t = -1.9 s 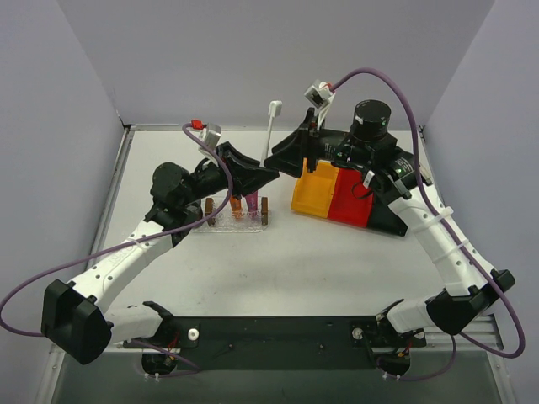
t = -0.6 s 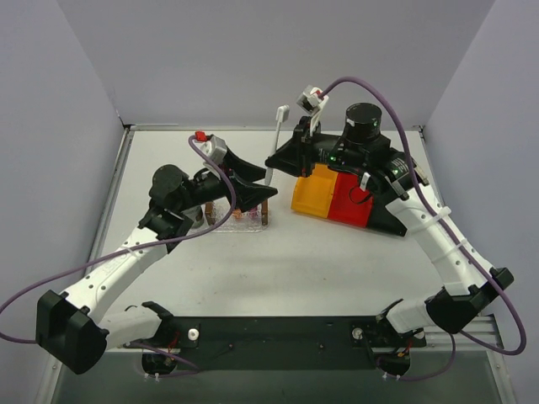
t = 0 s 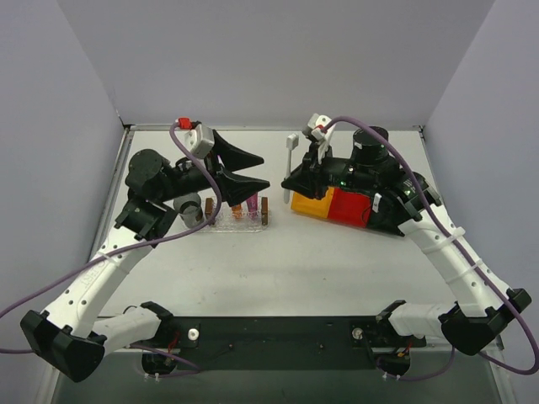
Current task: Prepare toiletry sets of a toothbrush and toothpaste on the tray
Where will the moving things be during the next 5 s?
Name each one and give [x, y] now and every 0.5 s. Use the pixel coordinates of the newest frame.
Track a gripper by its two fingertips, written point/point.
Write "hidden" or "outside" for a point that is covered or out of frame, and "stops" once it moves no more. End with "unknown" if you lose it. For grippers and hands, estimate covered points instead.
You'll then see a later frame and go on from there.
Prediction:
white toothbrush: [289, 167] [277, 179] [272, 184] [272, 186] [272, 188] [257, 181] [232, 175] [215, 178] [212, 184] [214, 186] [215, 188]
robot's left gripper: [263, 160]/[270, 181] [269, 161]/[275, 182] [272, 167]/[275, 178] [275, 173]/[275, 175] [275, 177]/[275, 177] [264, 169]/[264, 169] [235, 165]/[235, 165] [212, 165]/[212, 165] [214, 174]/[214, 174] [217, 174]/[217, 174] [218, 177]/[218, 177]
robot's right gripper: [282, 183]/[284, 180] [271, 195]/[273, 191] [267, 200]/[269, 196] [267, 201]/[269, 196] [267, 205]/[271, 193] [271, 209]/[281, 187] [292, 205]/[303, 183] [303, 211]/[316, 192] stops

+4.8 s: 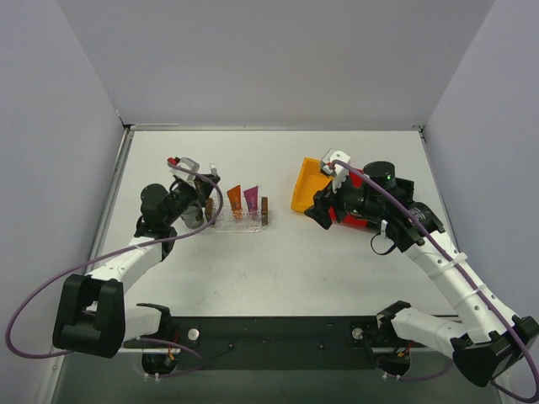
white toothbrush: [215, 187] [216, 191] [217, 193] [218, 196] stops
robot's left gripper: [218, 176]/[218, 176] [219, 181]/[219, 181] [219, 182]/[219, 182] [220, 185]/[220, 185] stops

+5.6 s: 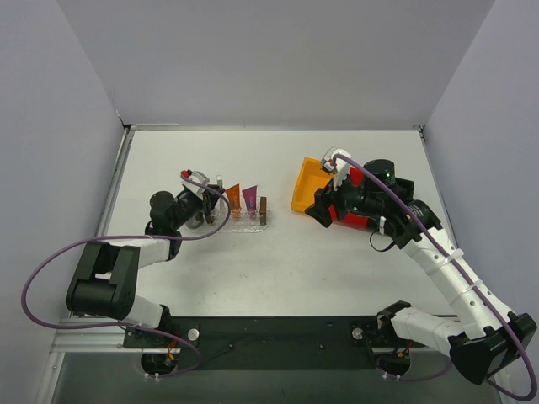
robot's left gripper: [222, 186]/[224, 188] [221, 186]/[225, 190] [219, 185]/[227, 192] [216, 185]/[226, 192] [213, 182]/[224, 190] [207, 182]/[218, 190] [201, 184]/[213, 192] [196, 191]/[209, 200] [181, 183]/[197, 191] [165, 184]/[184, 190] [155, 186]/[183, 193]
robot's right gripper: [306, 210]/[319, 193] [306, 210]/[319, 193] [306, 210]/[319, 194] [305, 210]/[319, 194] [306, 210]/[319, 194] [306, 210]/[319, 194] [306, 210]/[319, 194] [309, 207]/[323, 192] [330, 198]/[351, 186] [352, 190]/[379, 183] [355, 192]/[390, 185]

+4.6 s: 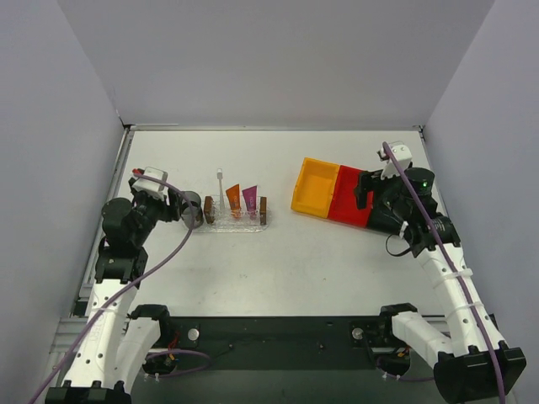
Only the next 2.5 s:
robot's left gripper: [162, 184]/[183, 191] [154, 186]/[182, 193] [148, 184]/[178, 190] [148, 189]/[178, 195] stops
robot's right gripper: [355, 189]/[382, 182] [358, 193]/[393, 186] [366, 193]/[404, 187] [369, 196]/[407, 190] stops

